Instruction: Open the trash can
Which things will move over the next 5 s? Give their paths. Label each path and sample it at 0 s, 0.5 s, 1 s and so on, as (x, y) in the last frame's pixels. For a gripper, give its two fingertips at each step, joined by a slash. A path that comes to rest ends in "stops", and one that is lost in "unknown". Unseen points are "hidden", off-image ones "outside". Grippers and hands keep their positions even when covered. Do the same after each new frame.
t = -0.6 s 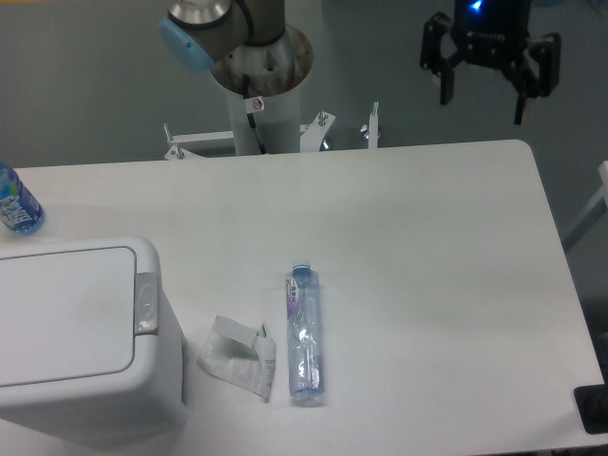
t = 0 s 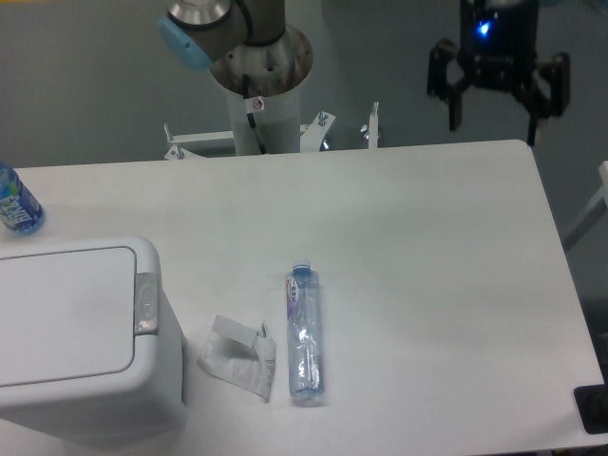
gripper: (527, 135)/(455, 120) (485, 225)/(405, 224) (371, 285)/(296, 292) (288, 306)/(212, 306) (253, 306)/(177, 305) (239, 308)/(163, 307) (226, 317)/(150, 315) (226, 318)/(150, 315) (227, 318)/(152, 316) (226, 319)/(147, 316) (355, 292)/(266, 305)

